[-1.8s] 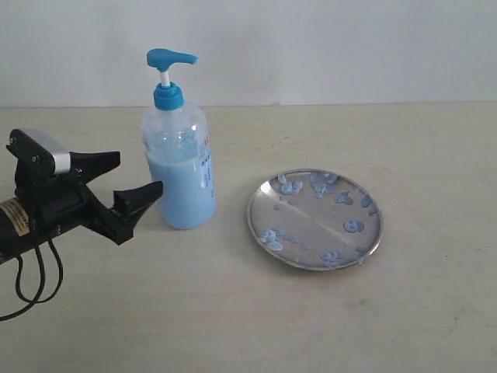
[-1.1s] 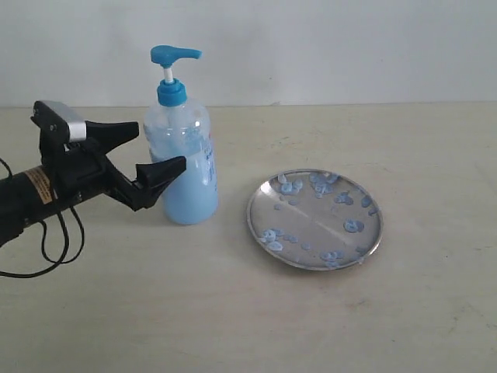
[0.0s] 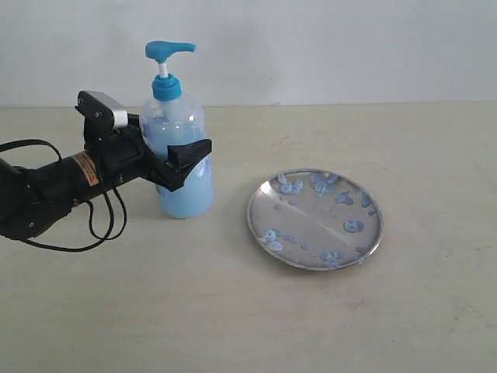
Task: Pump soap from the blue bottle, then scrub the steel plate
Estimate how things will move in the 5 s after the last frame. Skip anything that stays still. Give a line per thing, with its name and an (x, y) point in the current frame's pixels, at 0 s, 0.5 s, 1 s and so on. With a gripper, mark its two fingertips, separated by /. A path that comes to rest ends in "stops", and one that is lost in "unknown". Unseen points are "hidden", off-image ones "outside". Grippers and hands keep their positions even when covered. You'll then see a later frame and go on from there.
blue soap pump bottle: (176, 140) (178, 140) (184, 140) (207, 136) (212, 138) (223, 134) (229, 138) stops
robot's left gripper: (175, 121)/(209, 145) (177, 121)/(210, 146) (182, 122)/(214, 149) (207, 121)/(237, 153) (212, 123)/(241, 155) (222, 124)/(251, 159) (229, 126)/(257, 164) stops
robot's right gripper: outside outside outside outside outside (361, 2)/(364, 1) outside (261, 32)/(263, 30) (258, 47)/(260, 47) (276, 47)/(276, 47) outside

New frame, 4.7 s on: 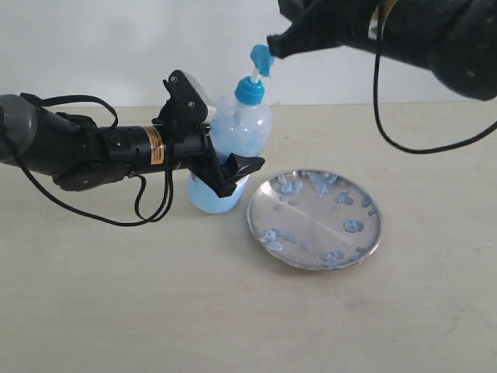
robot's right gripper: outside (226, 33)/(226, 33) (238, 50)/(238, 50) (243, 74)/(243, 74) (229, 86)/(230, 86) (239, 13)/(239, 13) (241, 30)/(241, 30) (257, 2)/(257, 2) (270, 9)/(270, 9) (254, 28)/(254, 28) (253, 27)/(253, 27)

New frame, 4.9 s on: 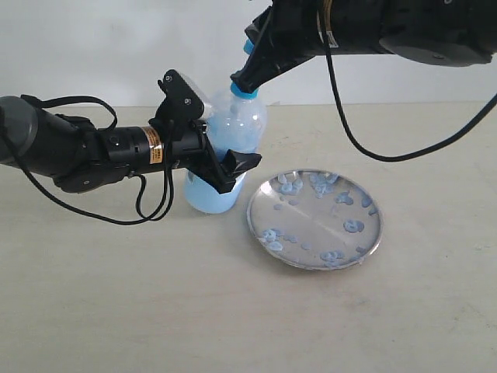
blue soap pump bottle: (227, 137) (226, 136) (226, 136) (224, 135) (224, 135) (222, 136) (213, 137) (199, 143) (198, 145) stops
robot's left gripper: (227, 125)/(256, 160) (227, 125)/(256, 160) (226, 125)/(256, 161) (223, 125)/(254, 159) (223, 125)/(253, 159) (223, 126)/(253, 160) (205, 129)/(238, 156) (201, 132)/(233, 160) (196, 136)/(235, 173) (159, 91)/(204, 137) outside
robot's right gripper: (253, 27)/(253, 27) (250, 26)/(250, 26) (247, 30)/(248, 30) (239, 43)/(239, 43) (246, 46)/(246, 46) (244, 56)/(244, 56) outside (426, 19)/(426, 19) (449, 12)/(449, 12) (448, 16)/(448, 16) (460, 33)/(460, 33)

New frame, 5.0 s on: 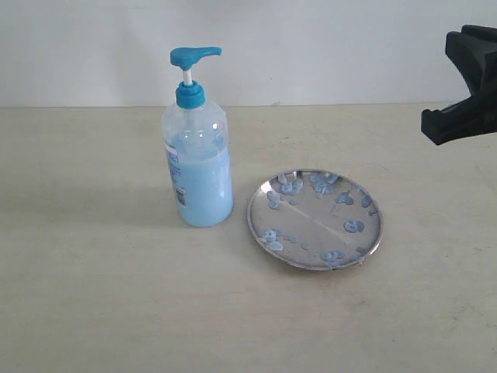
robot's right gripper: (460, 33)/(460, 33) (482, 21)/(482, 21) outside (337, 137)/(337, 137) (334, 192)/(334, 192) (330, 222)/(330, 222) (336, 186)/(336, 186) (308, 206)/(308, 206) (347, 181)/(347, 181) (361, 171)/(361, 171) (439, 57)/(439, 57)

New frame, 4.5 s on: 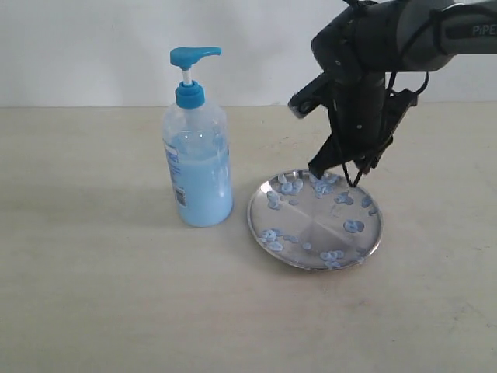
robot's right gripper: (364, 163)/(364, 163) (457, 29)/(457, 29) outside (441, 248)/(441, 248) (451, 279)/(451, 279) outside outside outside stops

